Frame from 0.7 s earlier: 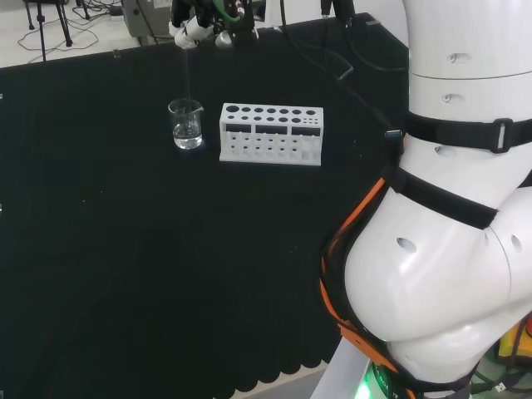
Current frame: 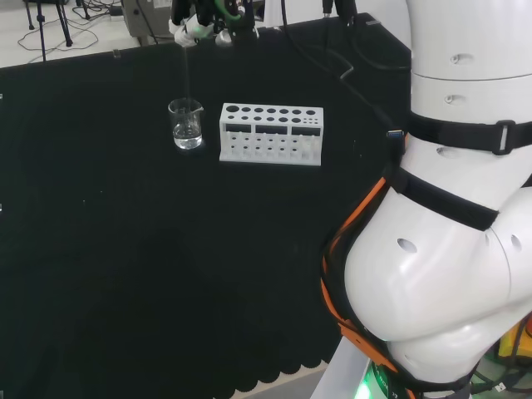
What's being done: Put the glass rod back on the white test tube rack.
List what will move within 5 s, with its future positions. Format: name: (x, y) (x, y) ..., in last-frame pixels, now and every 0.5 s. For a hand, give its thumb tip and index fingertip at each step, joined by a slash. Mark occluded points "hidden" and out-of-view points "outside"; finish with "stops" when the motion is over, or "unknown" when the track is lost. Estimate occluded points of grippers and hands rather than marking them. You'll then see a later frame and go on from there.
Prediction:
glass rod: (187, 76) (197, 59) (214, 46) (241, 44) (251, 47) (254, 49) (253, 57) (245, 65) (235, 71) (240, 68) (244, 67)
five-fingered robot hand: (183, 42)/(175, 29) (193, 23)/(187, 12) (211, 10)/(206, 1) (239, 9)/(235, 0) (250, 12)/(246, 2) (252, 14)/(250, 3) (252, 21)/(248, 9) (244, 29)/(239, 16) (234, 35)/(229, 22) (239, 32)/(233, 20) (245, 31)/(239, 19)

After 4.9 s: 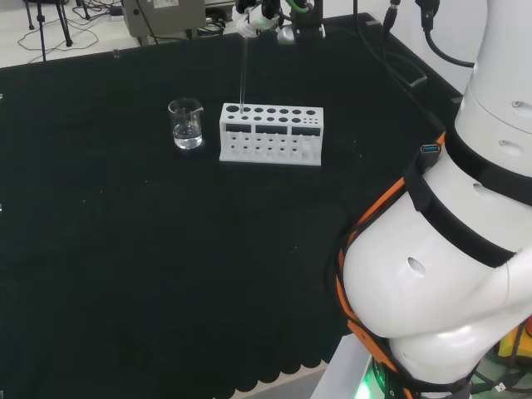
glass rod: (244, 67) (246, 68) (247, 70) (249, 72) (247, 76) (246, 82) (246, 89) (246, 96) (247, 98) stops
five-fingered robot hand: (244, 31)/(239, 18) (246, 33)/(241, 20) (248, 35)/(242, 22) (250, 37)/(244, 23) (248, 41)/(241, 27) (246, 47)/(240, 34) (245, 55)/(239, 42) (244, 62)/(238, 50) (246, 66)/(239, 53) stops

